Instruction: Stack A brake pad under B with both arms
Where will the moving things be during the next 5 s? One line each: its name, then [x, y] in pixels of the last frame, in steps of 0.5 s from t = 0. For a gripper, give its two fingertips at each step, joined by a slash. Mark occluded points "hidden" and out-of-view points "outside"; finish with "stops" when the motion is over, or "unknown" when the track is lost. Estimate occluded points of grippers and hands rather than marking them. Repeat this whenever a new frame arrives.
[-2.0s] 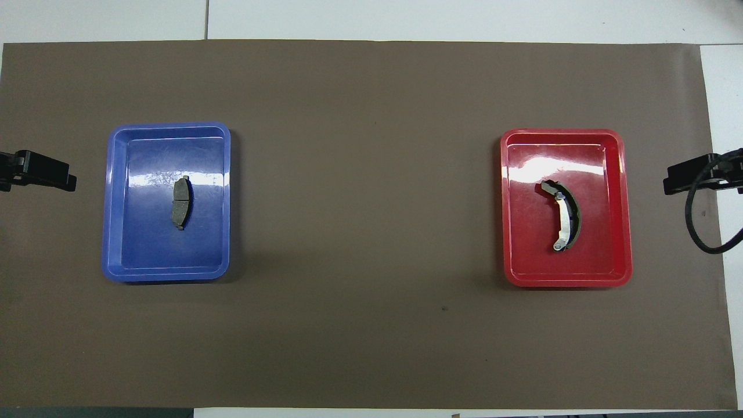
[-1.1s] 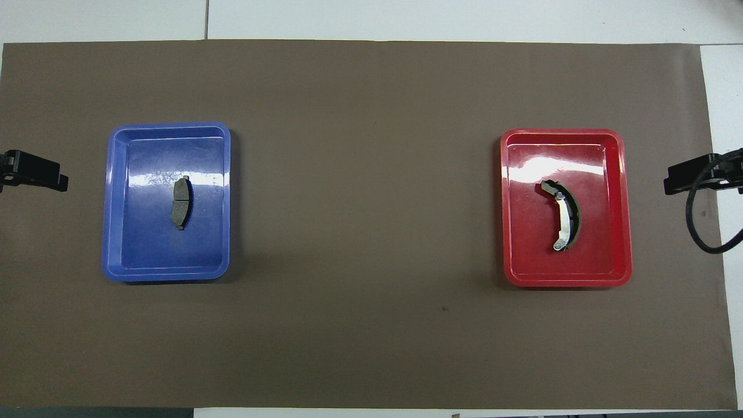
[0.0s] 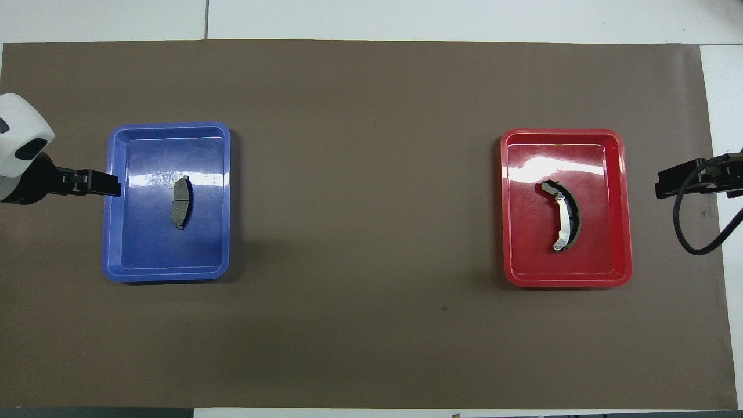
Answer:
small dark brake pad: [181, 203] [181, 203] [181, 203] [181, 203] [181, 203] [189, 189] [252, 187] hidden hidden [355, 216] [355, 216]
curved brake shoe: [563, 215] [563, 215] [563, 215] [563, 215] [563, 215] [563, 215] [562, 215] [566, 210] [573, 200] [569, 196] [546, 200]
robot's left gripper: [111, 187]/[60, 186] [165, 186]/[121, 187] [186, 184]/[147, 185] [193, 192]/[161, 193] [188, 194]/[171, 194] [190, 181]/[171, 181] [260, 172]/[240, 169] [335, 196]/[316, 193] [364, 206]/[347, 206] [367, 202]/[340, 204] [322, 172]/[278, 180]
robot's right gripper: [728, 190]/[662, 191] [653, 203]/[600, 205] [607, 200]/[563, 202] [591, 206]/[550, 210] [585, 210]/[546, 214] [583, 210]/[546, 215] [572, 212]/[553, 214] [573, 212]/[555, 214] [587, 193]/[567, 196] [583, 191]/[563, 195] [557, 193]/[537, 197]

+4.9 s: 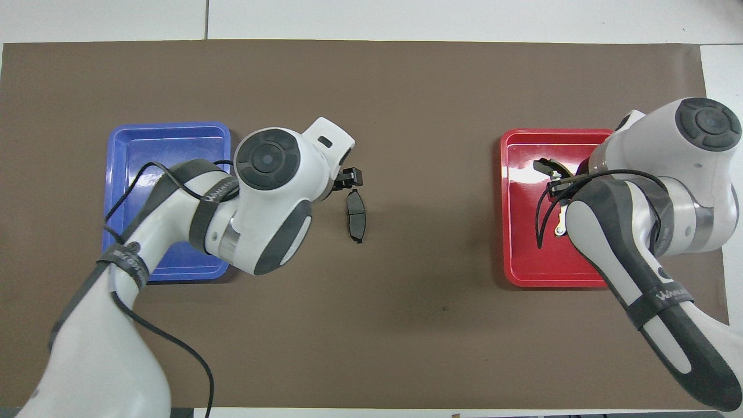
curved brake shoe: [561, 197] [455, 213] [383, 217] [369, 213] [365, 215] stops
robot's left gripper: [342, 177]/[298, 185] [211, 170]/[159, 171] [127, 188]/[73, 188] [99, 195]/[44, 199] [92, 202]/[34, 204] [70, 203]/[8, 205] [71, 208]/[9, 209] [71, 208]/[9, 209] [75, 206]/[10, 204] stops
robot's right gripper: [569, 192]/[550, 196] [469, 204]/[450, 208] [388, 215]/[369, 217] [383, 209]/[364, 210] [381, 211]/[363, 213] [377, 215]/[359, 216] [376, 214]/[358, 216] [378, 212]/[361, 213] [378, 212]/[360, 213] [386, 211]/[348, 214] [445, 176]/[400, 174]

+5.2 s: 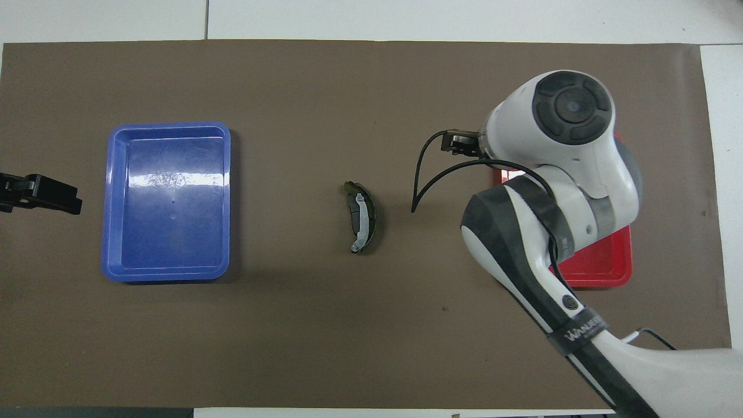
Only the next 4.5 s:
robot's right gripper: [503, 157]/[455, 149] [647, 149]/[587, 142] [731, 202]/[662, 190] [732, 198]/[665, 187] [733, 198]/[666, 187] [730, 195]/[662, 189] [732, 194]/[662, 191] [725, 194]/[657, 191] stops

